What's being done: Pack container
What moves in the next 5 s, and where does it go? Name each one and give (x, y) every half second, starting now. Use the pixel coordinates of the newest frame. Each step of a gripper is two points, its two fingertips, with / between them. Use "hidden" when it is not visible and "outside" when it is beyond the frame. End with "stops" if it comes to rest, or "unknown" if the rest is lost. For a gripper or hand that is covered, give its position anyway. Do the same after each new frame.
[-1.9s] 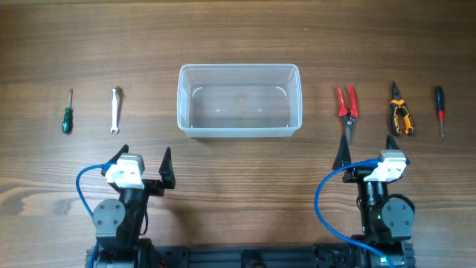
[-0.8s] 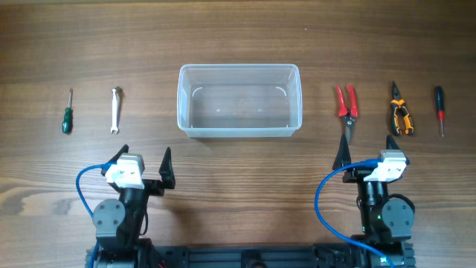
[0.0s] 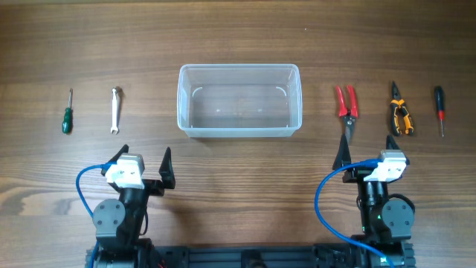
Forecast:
robot's right gripper: (345, 135)/(386, 135) (334, 138)/(373, 134) (330, 144)/(370, 132) (346, 133)/(391, 130) (370, 72)/(421, 72) (387, 89)/(427, 98) (403, 79)/(448, 76) (453, 86)/outside (444, 86)/outside (432, 95)/(468, 97) (432, 97)/(469, 99)

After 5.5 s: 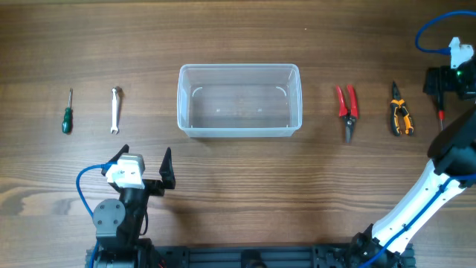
black and red screwdriver: (440, 110) (440, 110) (440, 110) (440, 110) (440, 110) (439, 110) (441, 104) (425, 39) (310, 47) (251, 83) (248, 101)
robot's right gripper: (427, 90)/(463, 90) (416, 101)/(450, 101) (423, 104)/(455, 105) (427, 104)/(450, 105) (433, 105)/(444, 105) (436, 105)/(441, 105) (440, 98)/(444, 98) (418, 21)/(423, 20) (292, 37)/(296, 33) (235, 78)/(237, 74) (235, 101)/(236, 98)

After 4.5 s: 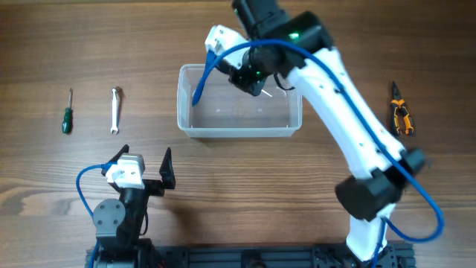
black and red screwdriver: (251, 83) (248, 101) (245, 111) (240, 118) (243, 113) (248, 106) (251, 100) stops
robot's right gripper: (235, 78)/(237, 74) (235, 101)/(236, 98) (232, 109)/(234, 106) (229, 119)/(237, 105) (237, 93)/(257, 66) (322, 52)/(365, 31) (384, 82)/(432, 78) (372, 112)/(412, 112) (368, 117)/(403, 117) (370, 120)/(404, 120) (372, 121)/(407, 121)

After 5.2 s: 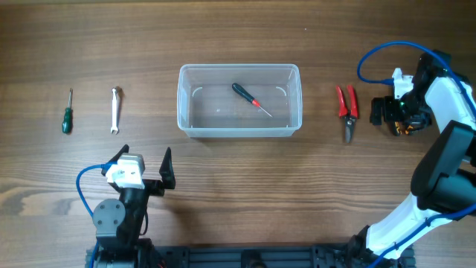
robot's right gripper: (372, 121)/(407, 121) (369, 121)/(403, 122) (369, 122)/(402, 122) (368, 121)/(401, 122) (368, 122)/(401, 122) (369, 123)/(400, 123) (376, 123)/(393, 123) (380, 123)/(390, 124) (379, 122)/(391, 125) (379, 118)/(393, 122) (385, 117)/(391, 119)

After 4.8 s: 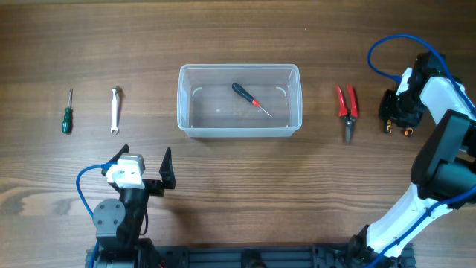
orange and black pliers: (399, 110) (399, 110) (416, 74) (314, 65) (258, 81) (235, 95) (238, 105) (240, 113) stops
robot's right gripper: (383, 116)/(393, 120) (386, 117)/(390, 119) (406, 85)/(410, 86) (307, 71)/(310, 68) (254, 99)/(256, 96) (248, 107)/(249, 104) (246, 115)/(248, 112) (245, 120)/(250, 111) (292, 78)/(323, 51) (371, 63)/(418, 57) (359, 95)/(396, 94)

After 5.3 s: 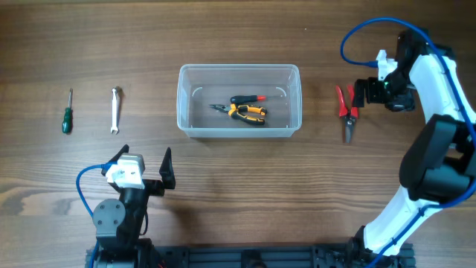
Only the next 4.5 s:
red-handled snips: (347, 113) (347, 113) (347, 113) (347, 113) (346, 114) (350, 113) (355, 113) (358, 95) (324, 79) (258, 77)
robot's right gripper: (354, 105)/(388, 107) (352, 102)/(385, 101) (350, 102)/(382, 99) (346, 102)/(378, 98) (345, 106)/(376, 101) (353, 105)/(369, 102) (359, 104)/(363, 103) (364, 90)/(367, 90) (315, 59)/(317, 58) (250, 61)/(252, 58)

